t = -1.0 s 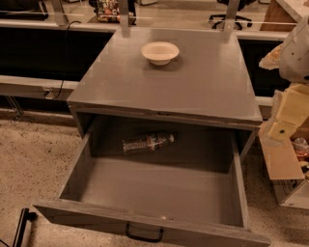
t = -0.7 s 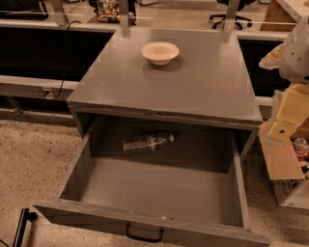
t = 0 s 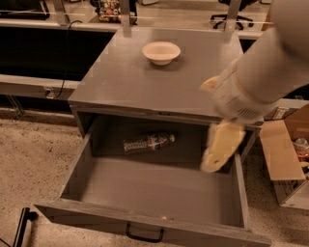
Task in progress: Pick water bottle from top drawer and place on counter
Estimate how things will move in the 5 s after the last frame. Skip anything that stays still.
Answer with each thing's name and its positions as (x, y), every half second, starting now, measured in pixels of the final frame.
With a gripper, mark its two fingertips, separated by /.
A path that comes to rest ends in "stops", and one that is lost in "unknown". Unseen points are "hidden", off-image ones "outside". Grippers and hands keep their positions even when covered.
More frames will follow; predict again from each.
clear plastic water bottle: (148, 143) (148, 143) (148, 143) (148, 143) (148, 143) (148, 143) (148, 143) (148, 144) (148, 144) (150, 153) (153, 157)
robot gripper with yellow fingers: (208, 170)/(202, 87) (183, 188)/(178, 108) (167, 192)/(161, 119) (156, 190)/(151, 128) (150, 186)/(146, 132) (148, 181)/(144, 132) (147, 174)/(144, 129) (145, 171)/(143, 129) (145, 167)/(144, 132) (147, 165)/(146, 147) (149, 169)/(146, 149)

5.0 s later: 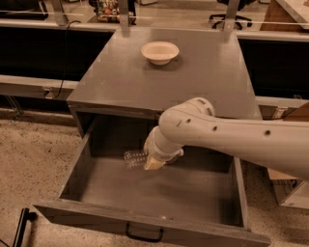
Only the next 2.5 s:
clear plastic water bottle: (153, 157) (163, 146) (172, 121) (175, 98) (175, 79) (173, 83)
robot gripper with yellow fingers: (149, 169)/(146, 149) (158, 160)/(155, 136) (168, 135)/(165, 110) (170, 110)/(167, 86) (170, 91)/(168, 69) (168, 96)/(167, 73)

